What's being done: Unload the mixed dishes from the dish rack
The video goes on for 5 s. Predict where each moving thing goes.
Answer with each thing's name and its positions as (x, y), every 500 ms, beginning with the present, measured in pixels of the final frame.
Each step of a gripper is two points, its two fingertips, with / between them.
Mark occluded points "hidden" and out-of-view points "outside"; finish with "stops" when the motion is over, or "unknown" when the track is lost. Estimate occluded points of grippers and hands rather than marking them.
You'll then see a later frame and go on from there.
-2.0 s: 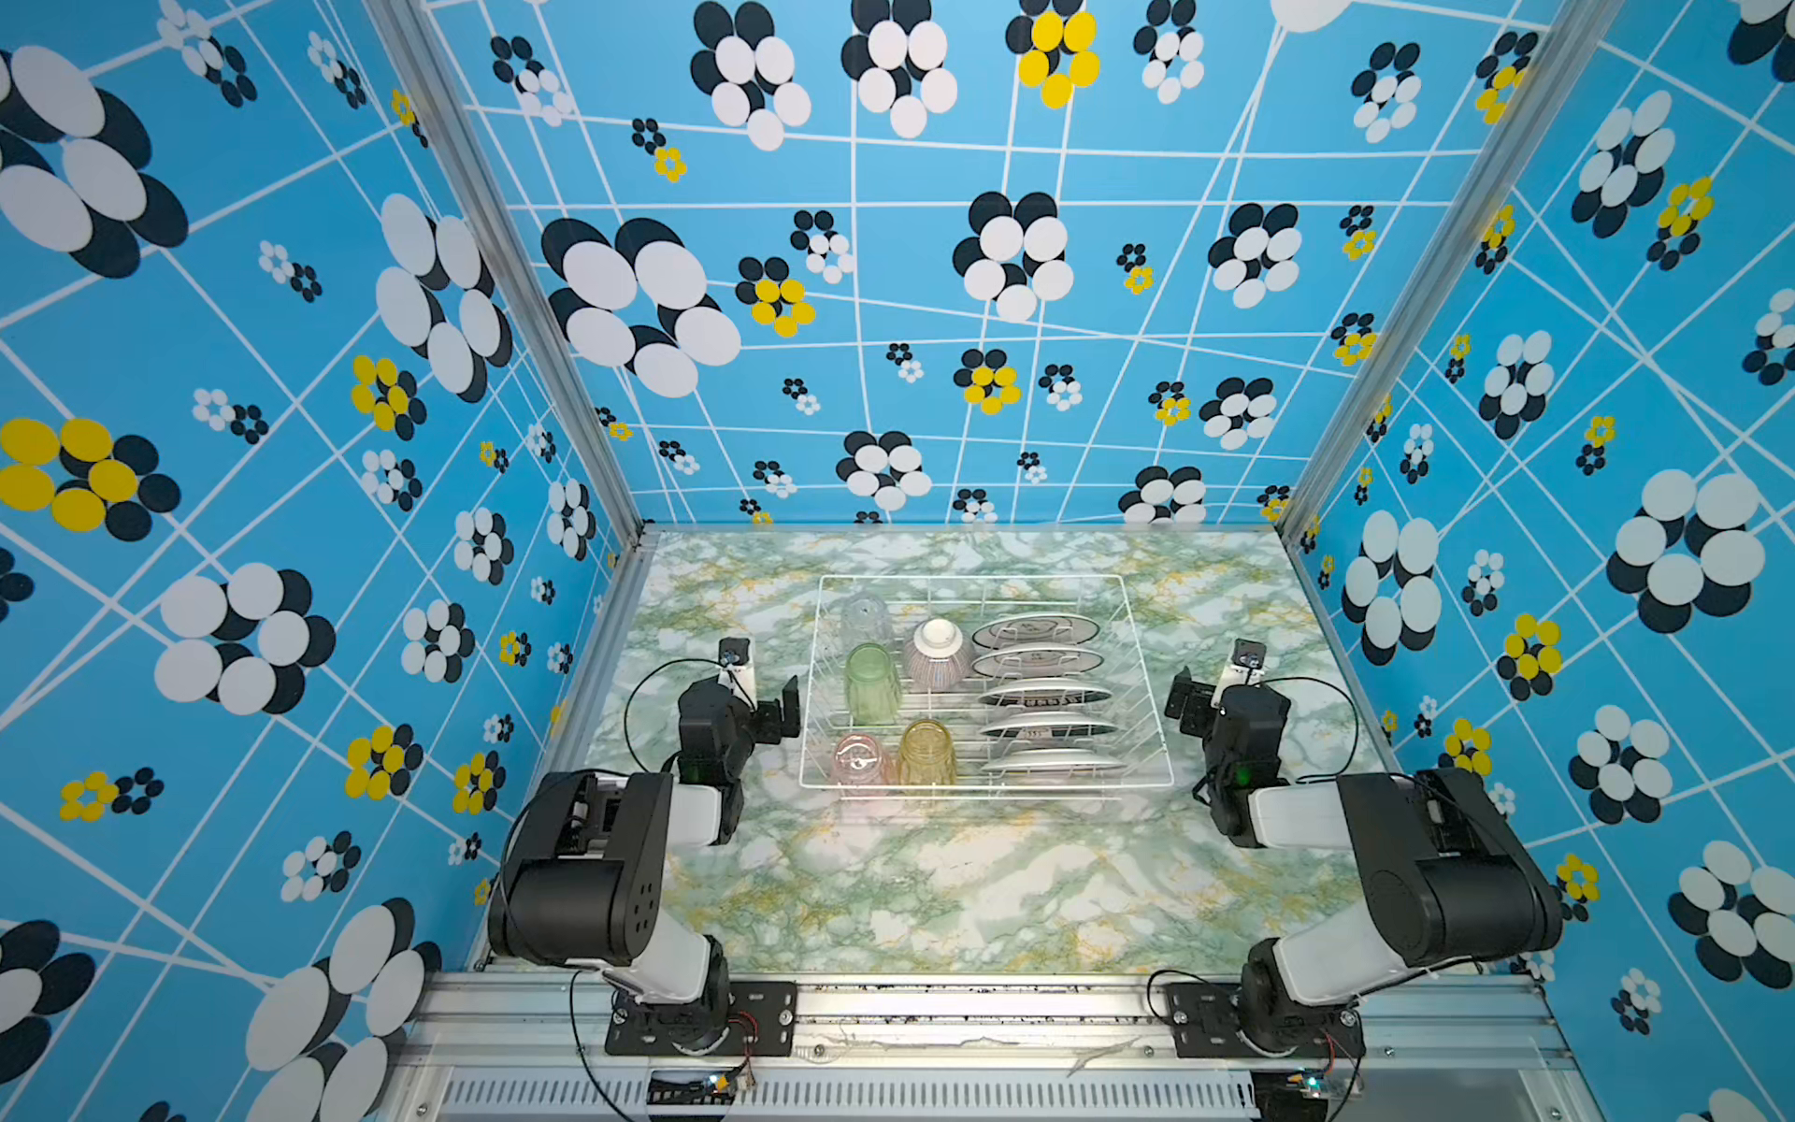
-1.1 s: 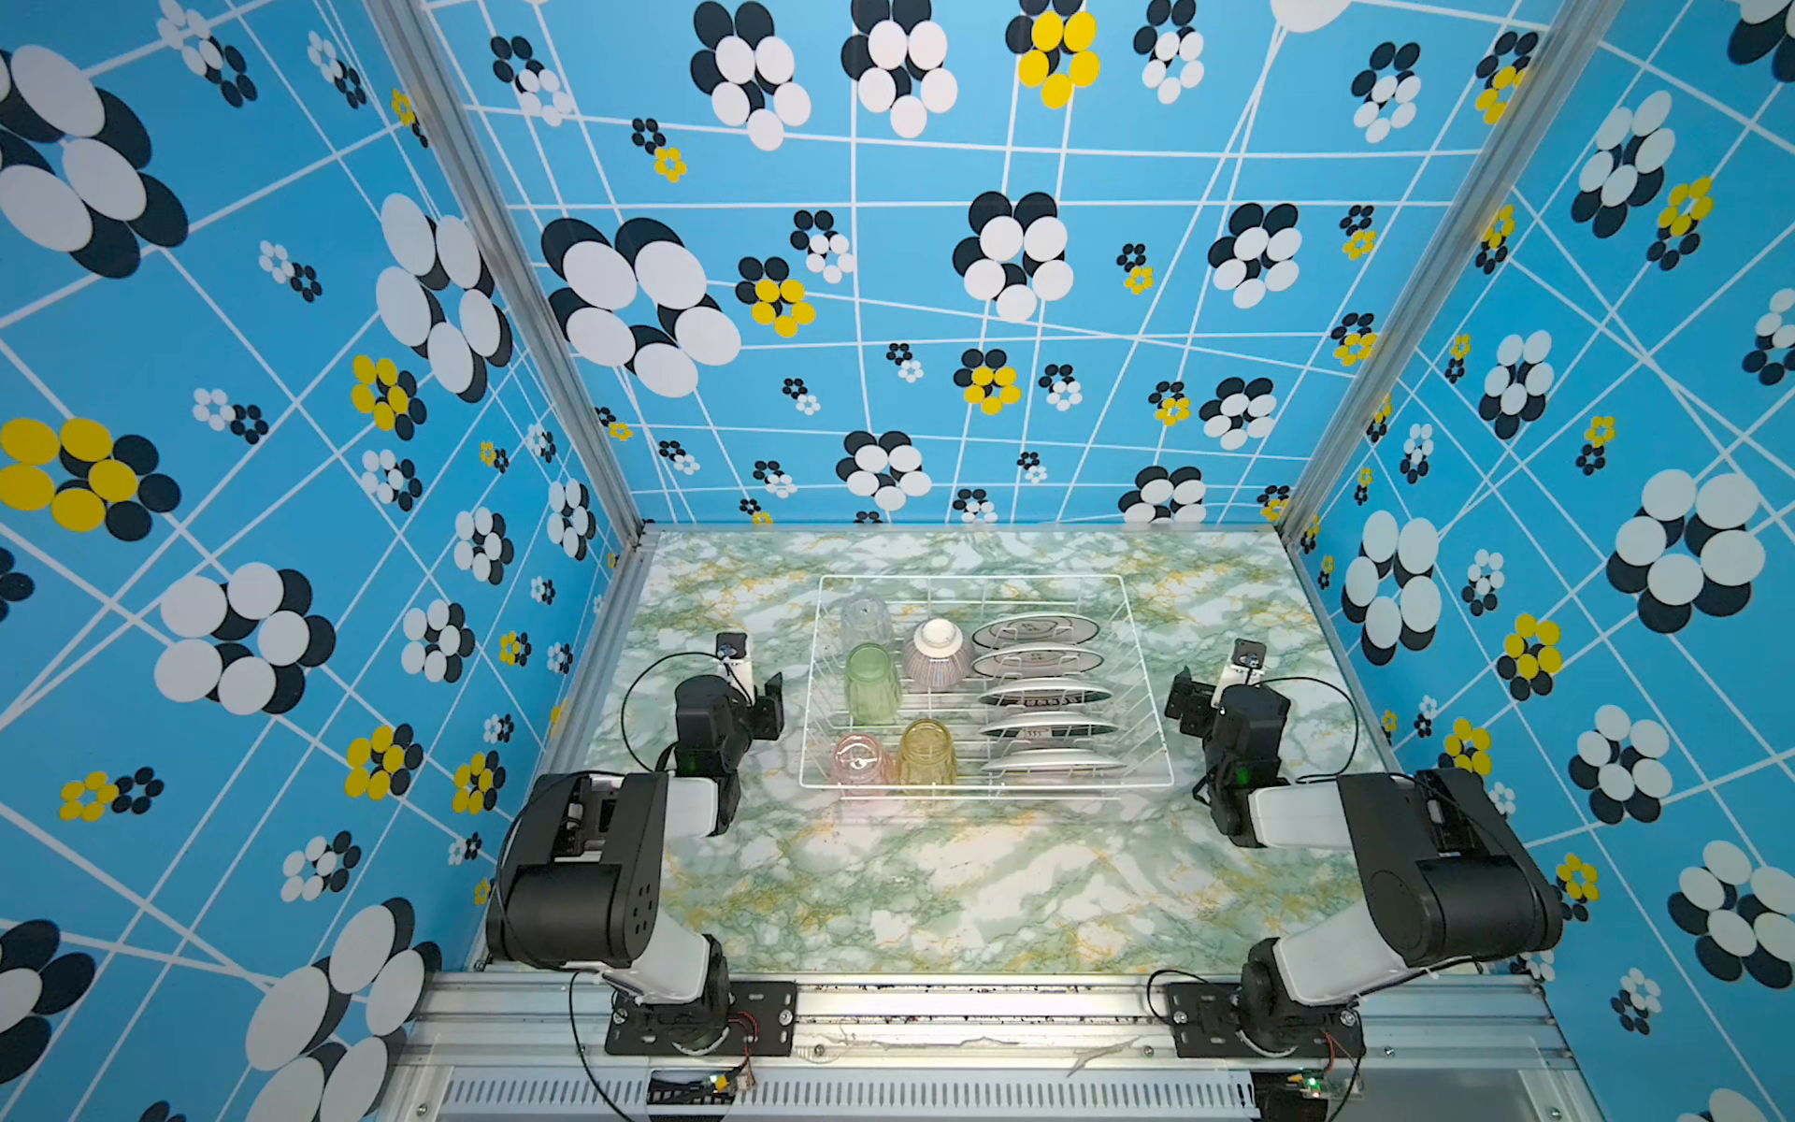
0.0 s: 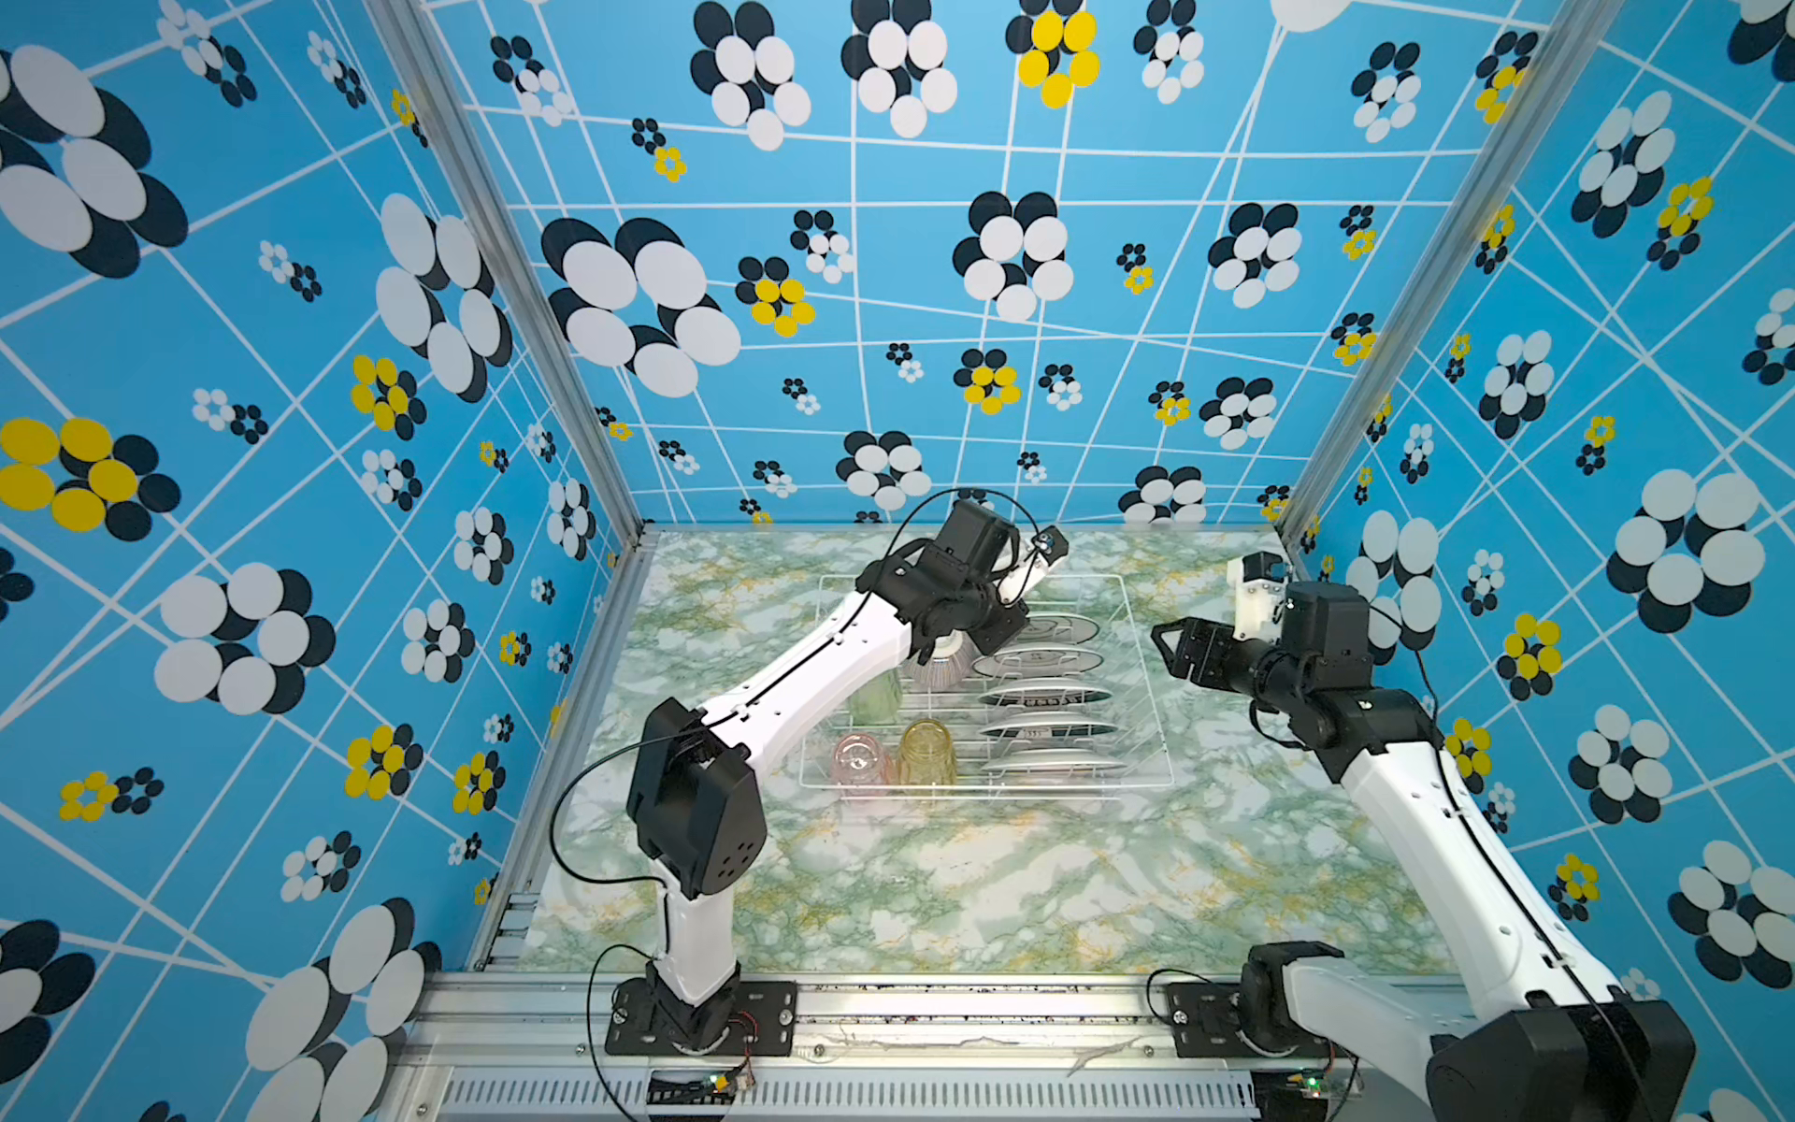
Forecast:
white plate with thin dark rim: (1035, 634) (1035, 634) (1035, 634) (1035, 634) (1040, 627) (1044, 626) (1046, 622) (1041, 589) (1036, 531) (1055, 541) (1085, 557)
robot's left gripper: (1012, 601)/(1022, 615) (1028, 604)/(1037, 621) (1033, 605)/(1041, 623) (1027, 607)/(1033, 622) (1029, 597)/(1030, 600) (1033, 600)/(1034, 603) (1035, 609)/(1036, 612) (1032, 578)/(1033, 581) (973, 496)/(976, 498) (1001, 537)/(1003, 537) (1034, 555)/(1036, 555)
robot's right gripper: (1155, 632)/(1203, 641) (1144, 629)/(1191, 639) (1143, 622)/(1191, 632) (1143, 622)/(1191, 632) (1145, 622)/(1194, 631) (1148, 628)/(1196, 637) (1151, 633)/(1197, 646) (1151, 633)/(1197, 647) (1126, 623)/(1149, 629) (1116, 589)/(1123, 594) (1121, 581)/(1124, 583)

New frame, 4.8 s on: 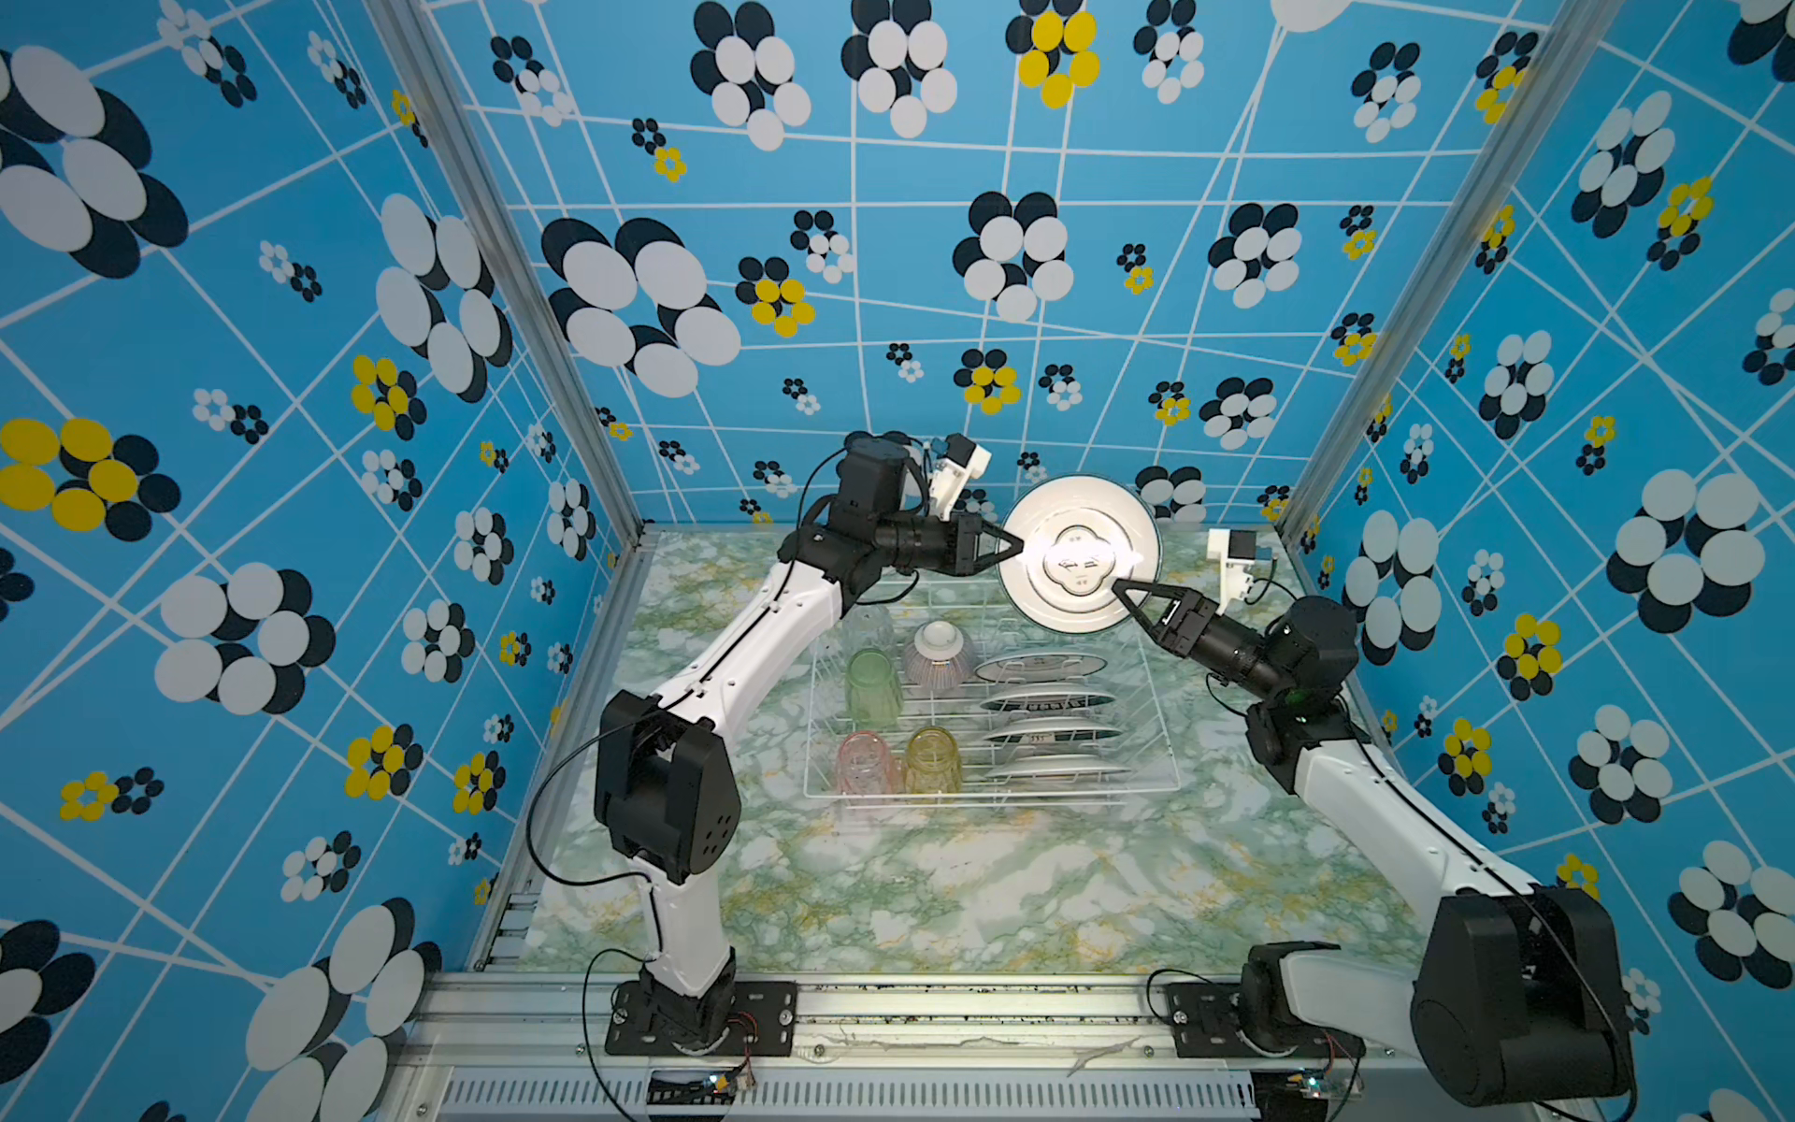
white plate with thin dark rim: (1080, 553) (1094, 564) (1191, 597) (1240, 650) (1211, 665) (1204, 672) stops
robot's left gripper: (1021, 545)/(1022, 545) (1033, 563)/(1039, 564) (994, 604)/(1015, 618) (972, 647)/(994, 664) (982, 650)/(1002, 667) (993, 649)/(1012, 666) (988, 657)/(1007, 674) (985, 655)/(1004, 673) (1000, 640)/(1018, 659) (1033, 636)/(1047, 661) (1037, 643)/(1047, 665)
robot's right gripper: (1116, 584)/(1120, 588) (1123, 583)/(1124, 583) (1233, 587)/(1235, 589) (1260, 674)/(1262, 677) (1231, 685)/(1233, 688) (1222, 691)/(1229, 704) (1221, 698)/(1235, 721) (1235, 701)/(1263, 738) (1267, 678)/(1305, 711) (1236, 668)/(1274, 695) (1236, 668)/(1274, 694)

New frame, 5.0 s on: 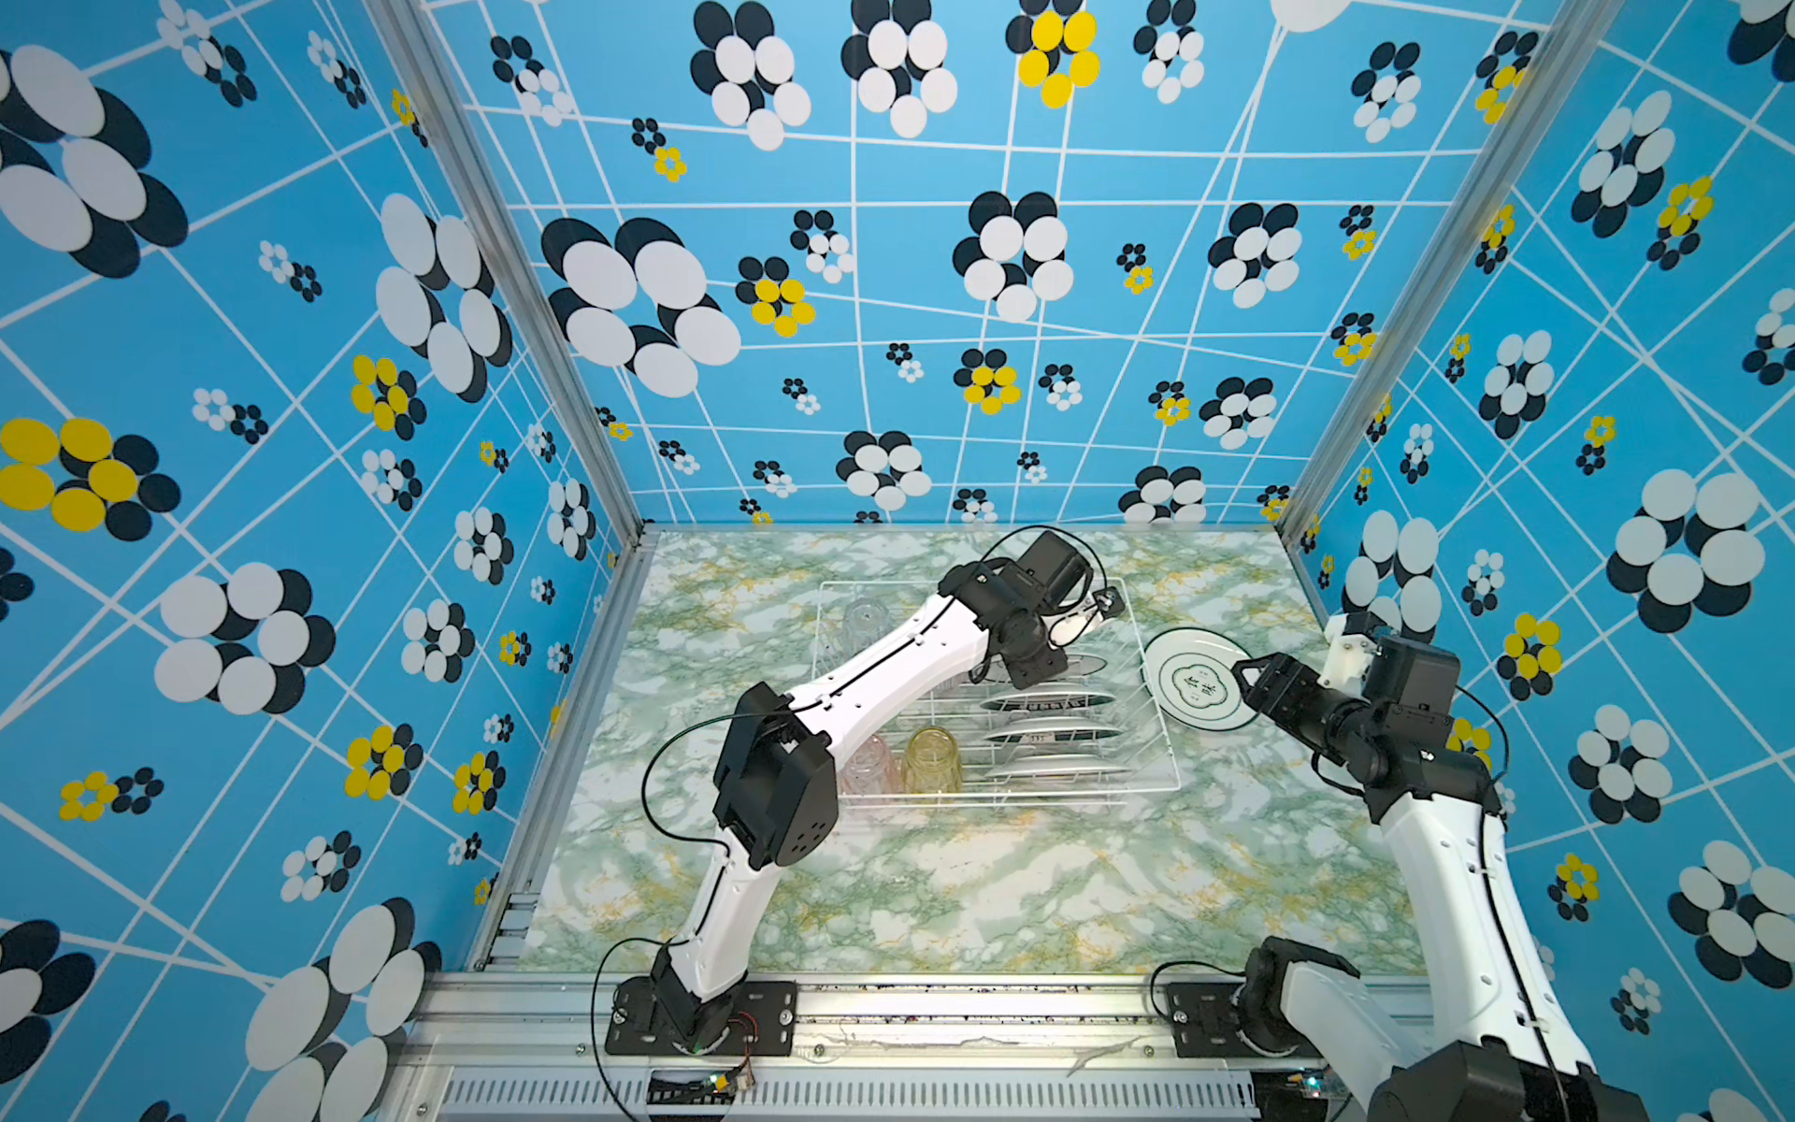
white plate with thin dark rim: (1041, 668) (1043, 664) (1045, 659) (1046, 650) (1046, 641) (1048, 625) (1051, 605) (1071, 598) (1103, 600) (1137, 593) (1171, 580)
robot's left gripper: (1037, 643)/(1047, 665) (1035, 640)/(1042, 656) (1034, 633)/(1037, 640) (1035, 628)/(1036, 631) (1034, 626)/(1035, 630) (1024, 583)/(1026, 586) (997, 568)/(1000, 570) (1029, 577)/(1032, 578) (1048, 585)/(1050, 585) (1064, 591)/(1065, 591) (1028, 617)/(1042, 625)
robot's right gripper: (1236, 668)/(1274, 694) (1236, 663)/(1275, 689) (1236, 661)/(1275, 687) (1236, 661)/(1274, 687) (1237, 661)/(1275, 687) (1234, 657)/(1271, 683) (1206, 636)/(1224, 652) (1175, 632)/(1180, 638) (1159, 631)/(1163, 636) (1165, 623)/(1166, 624) (1189, 611)/(1190, 613)

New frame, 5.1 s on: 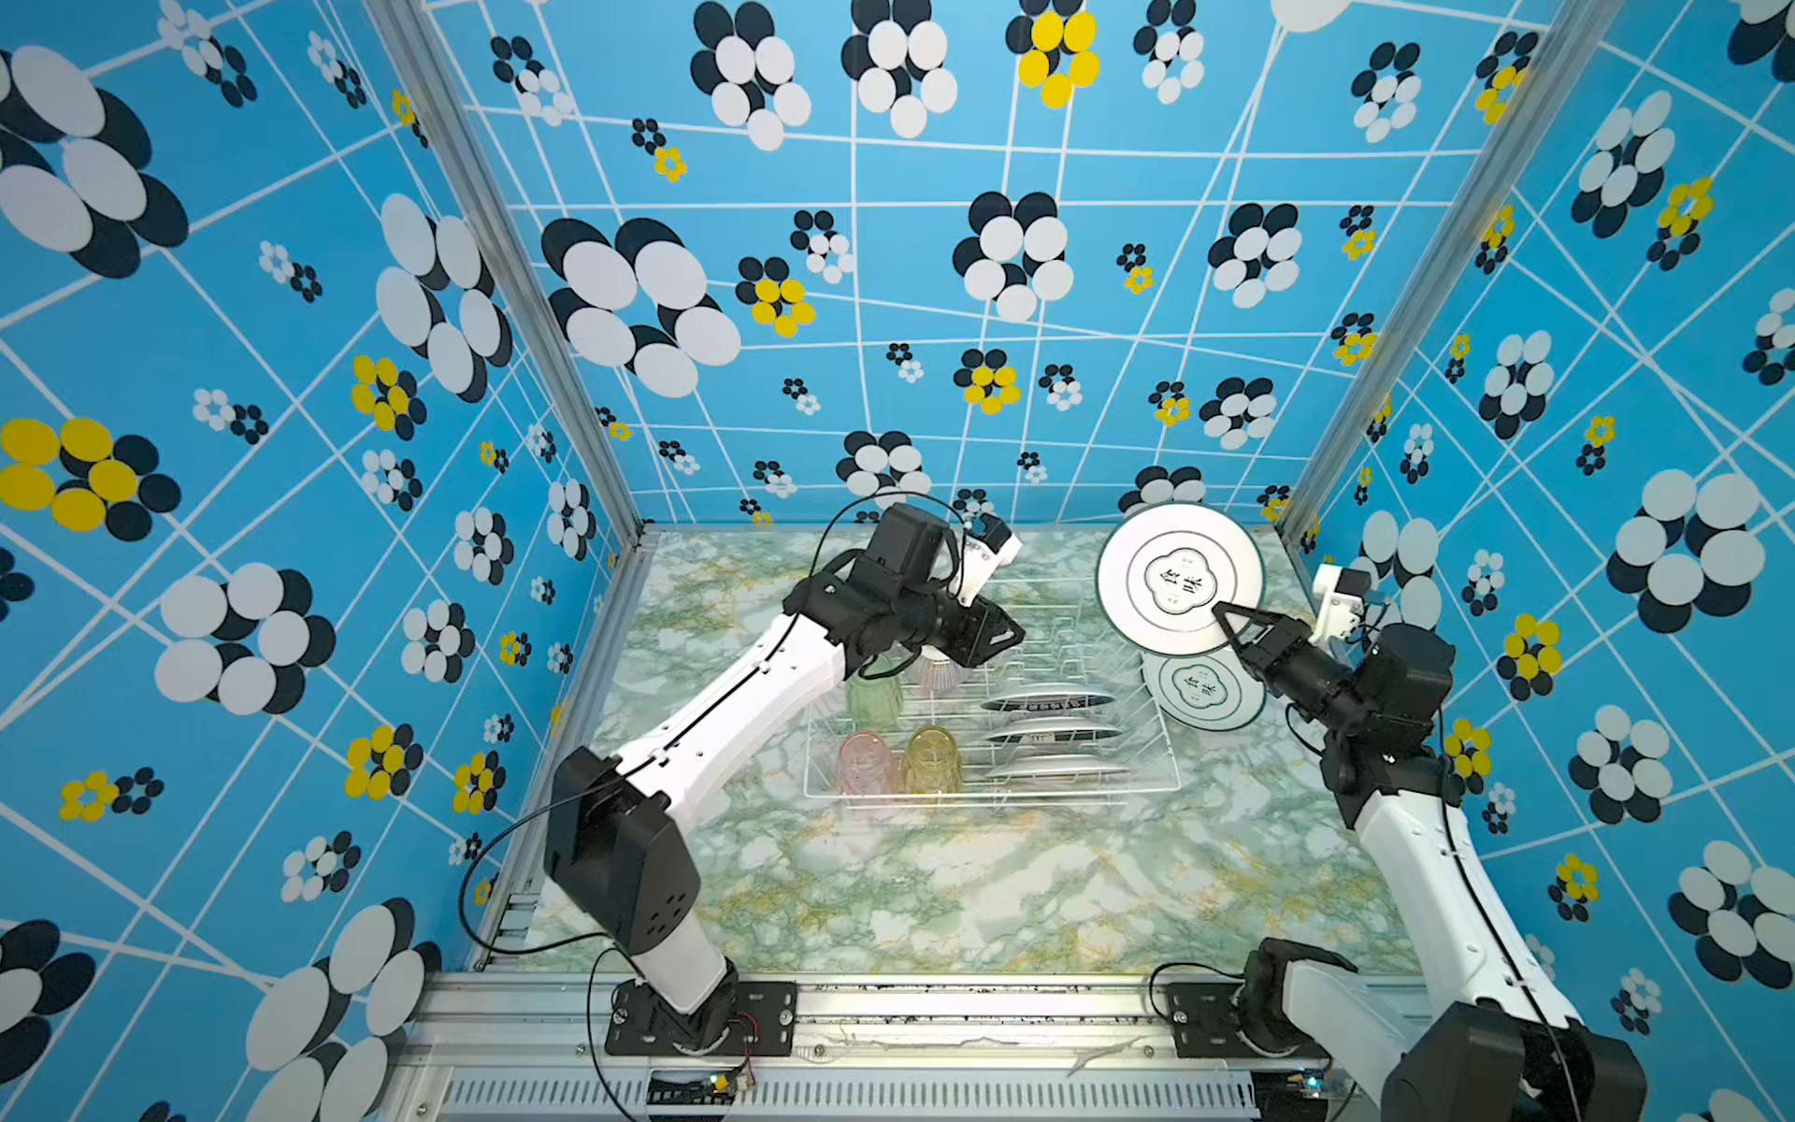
white plate with thin dark rim: (1178, 578) (1195, 611) (1213, 645) (1221, 670) (1220, 678) stops
robot's left gripper: (1008, 628)/(1023, 636) (950, 639)/(970, 653) (950, 643)/(971, 657) (955, 643)/(975, 657) (960, 649)/(980, 663) stops
robot's right gripper: (1216, 606)/(1217, 608) (1250, 650)/(1252, 652) (1254, 678)/(1256, 680) (1252, 694)/(1253, 696) (1247, 697)/(1250, 705) (1240, 705)/(1248, 720) (1235, 717)/(1250, 742) (1247, 711)/(1276, 747) (1230, 695)/(1266, 729) (1219, 693)/(1257, 725) (1213, 691)/(1254, 723)

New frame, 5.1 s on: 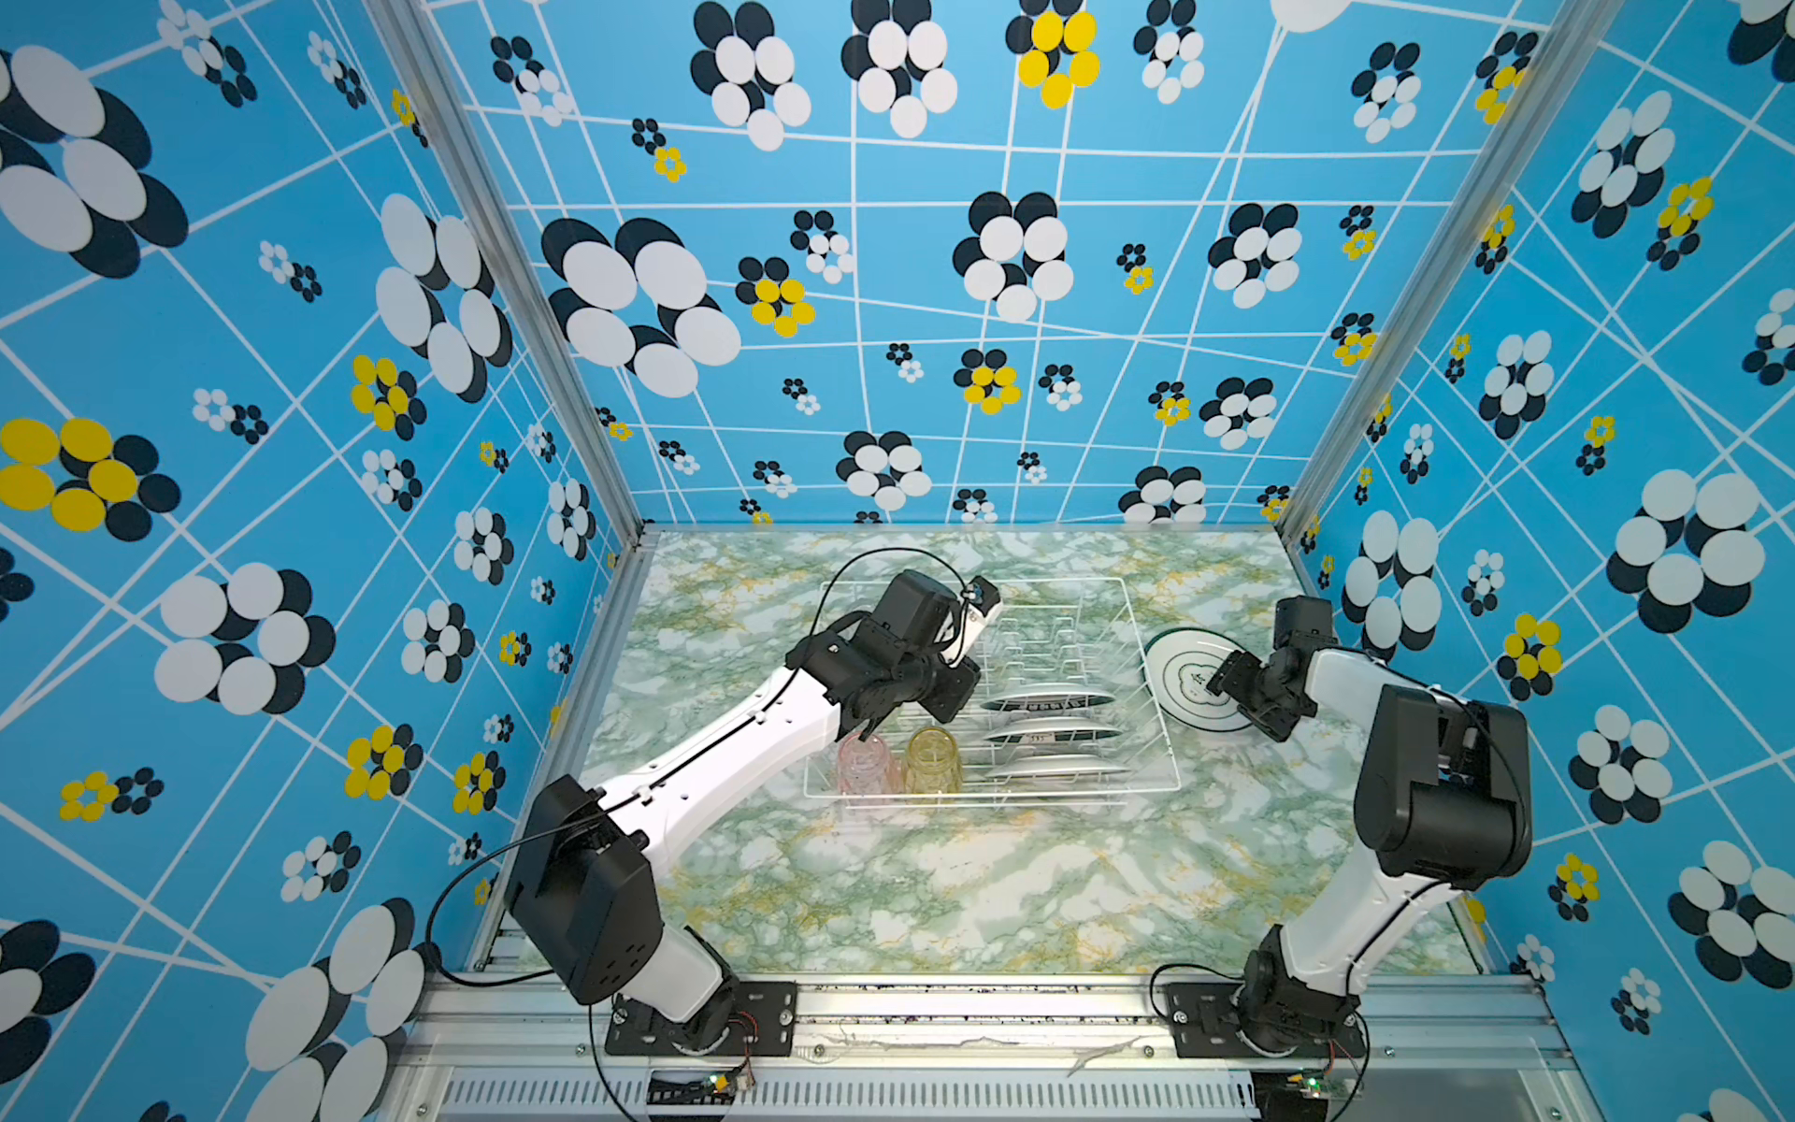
white plate with wide green rim: (1049, 701) (1049, 701) (1049, 701) (1049, 701) (1049, 701) (1049, 696) (1049, 692) (1049, 688) (1049, 687) (1045, 655) (1034, 603)
robot's left gripper: (960, 663)/(977, 678) (959, 672)/(976, 687) (964, 682)/(983, 700) (1021, 668)/(1036, 689) (1048, 678)/(1059, 701) (1045, 675)/(1054, 697) (1044, 670)/(1048, 681) (1040, 657)/(1042, 662) (1041, 658)/(1042, 662) (1034, 625)/(1035, 628) (990, 584)/(992, 586)
robot's right gripper: (1213, 688)/(1254, 720) (1213, 682)/(1255, 713) (1212, 686)/(1256, 717) (1243, 671)/(1288, 705) (1232, 661)/(1279, 693) (1234, 663)/(1282, 695) (1234, 663)/(1282, 694) (1232, 668)/(1281, 699) (1231, 670)/(1279, 702) (1231, 666)/(1279, 696) (1197, 646)/(1225, 665)

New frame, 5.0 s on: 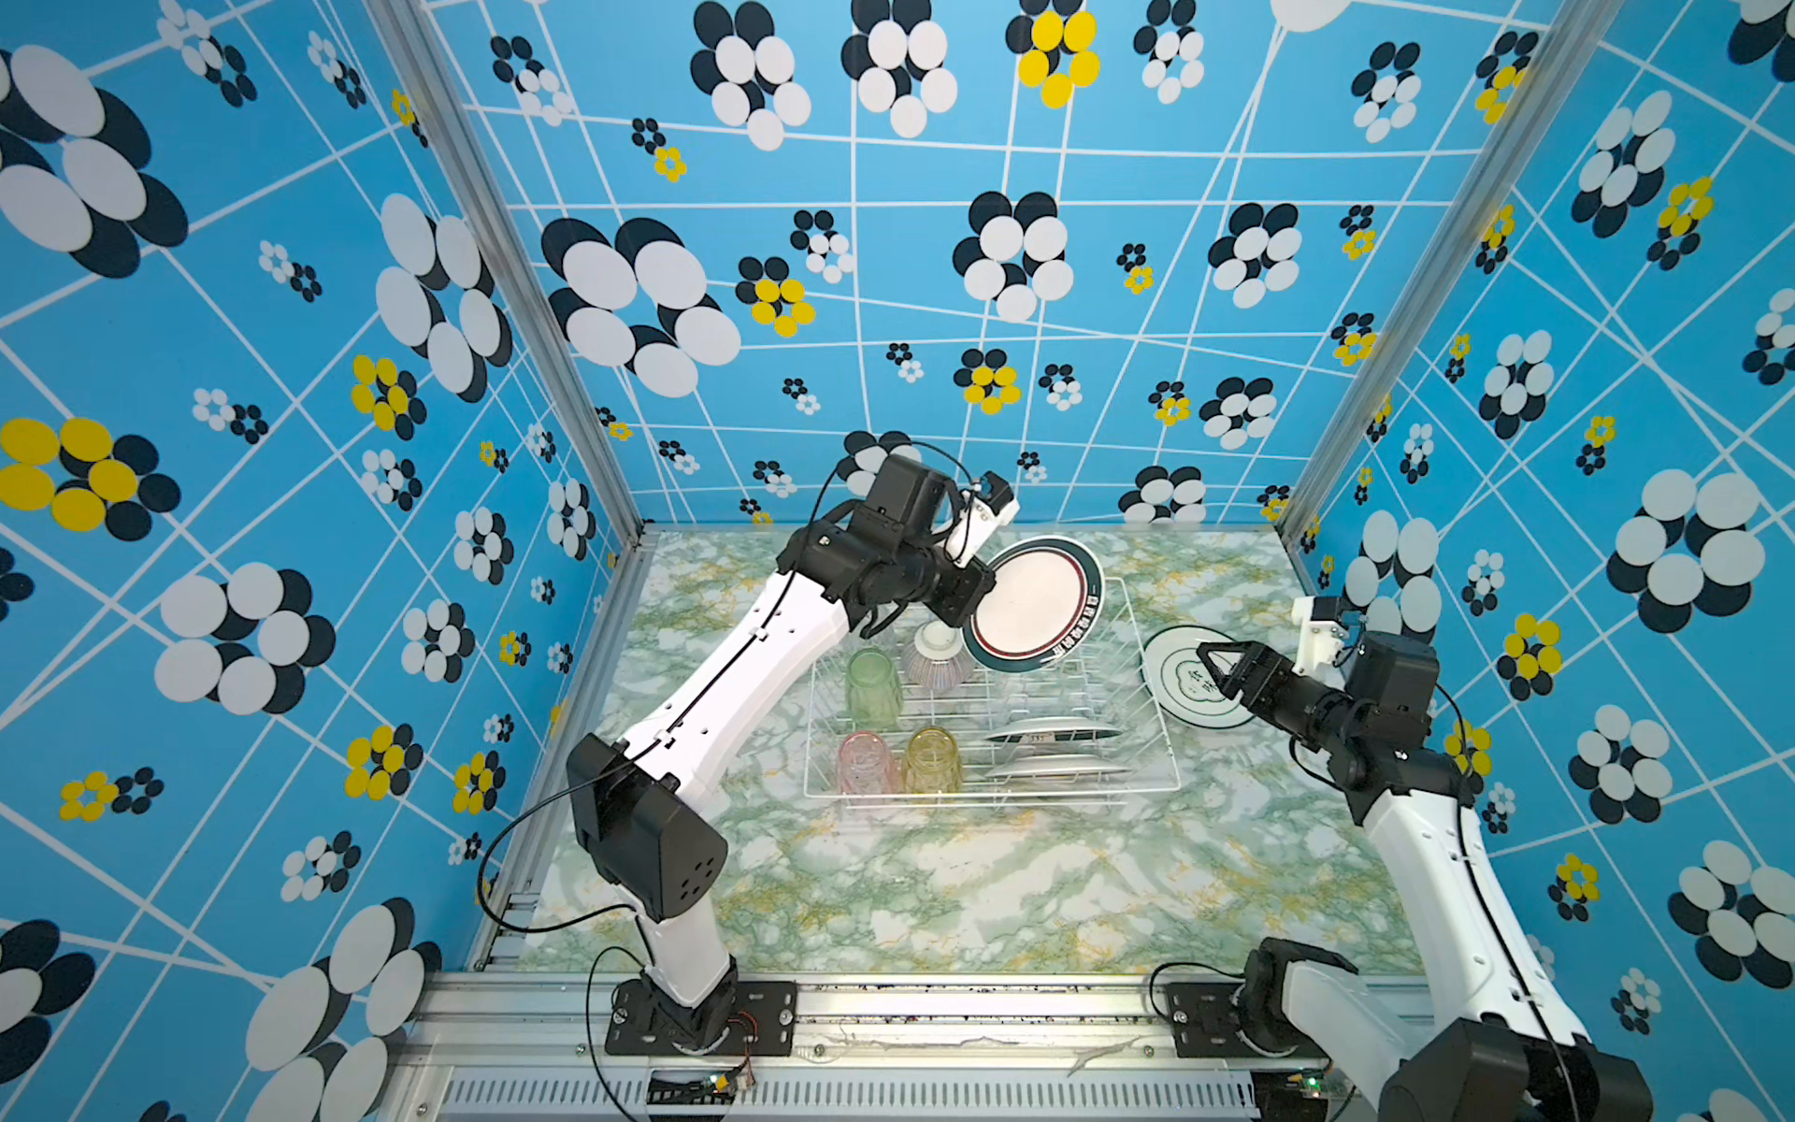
white plate with wide green rim: (1032, 603) (1068, 599) (1098, 610) (1111, 620) (1113, 620) (1189, 624) (1251, 636) (1235, 666) (1228, 671) stops
robot's left gripper: (991, 583)/(994, 586) (1014, 581)/(1016, 582) (1047, 596)/(1049, 597) (1059, 606)/(1061, 606) (1056, 610)/(1069, 615) (987, 612)/(1005, 622) (950, 642)/(970, 655) stops
robot's right gripper: (1200, 648)/(1231, 668) (1169, 634)/(1178, 640) (1154, 628)/(1160, 634) (1158, 622)/(1159, 624) (1158, 624)/(1159, 624) (1214, 617)/(1215, 618) (1289, 658)/(1290, 661) (1275, 682)/(1276, 685) (1267, 685)/(1268, 688) (1261, 691)/(1262, 694) (1248, 704)/(1256, 717)

